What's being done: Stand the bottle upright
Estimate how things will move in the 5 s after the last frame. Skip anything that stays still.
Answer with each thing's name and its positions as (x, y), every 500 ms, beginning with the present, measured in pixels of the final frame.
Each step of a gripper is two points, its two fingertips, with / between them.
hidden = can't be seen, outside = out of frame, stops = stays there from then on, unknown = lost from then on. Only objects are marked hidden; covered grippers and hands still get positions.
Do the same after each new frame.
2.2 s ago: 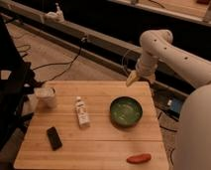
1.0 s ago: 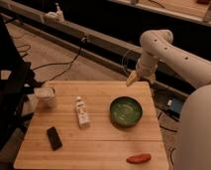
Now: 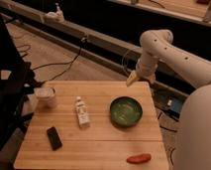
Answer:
robot's right gripper: (151, 85)/(130, 88) (136, 81)/(116, 84) (120, 82)/(100, 86) (107, 86)/(86, 88) (107, 86)/(86, 89) (98, 87)/(77, 92) (90, 93)/(70, 99) (84, 94)/(64, 99) (84, 94)/(64, 99) (87, 95)/(68, 98) (87, 97)/(68, 100)

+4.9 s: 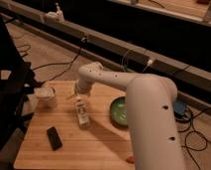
small white plastic bottle: (82, 113) (82, 113) (82, 113) (81, 114) (79, 112) (78, 106) (77, 100) (77, 95) (78, 90) (80, 87) (84, 85)
robot's right gripper: (87, 97)/(68, 99) (86, 98)/(68, 101) (84, 102)/(67, 104) (77, 104)/(70, 105) (74, 101)/(73, 101) (74, 92)/(73, 92) (75, 85)/(74, 85) (75, 84)/(74, 85) (77, 78)/(76, 78) (81, 71)/(80, 71) (84, 71)/(82, 71)

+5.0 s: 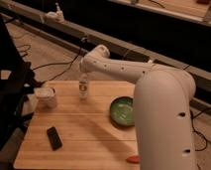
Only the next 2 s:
small white plastic bottle: (84, 85) (82, 87) (82, 89) (81, 90) (81, 91)
robot's right gripper: (84, 71)/(82, 71) (84, 73)/(80, 73) (89, 73)/(72, 76) (86, 73)/(67, 78) (85, 74)/(66, 78)

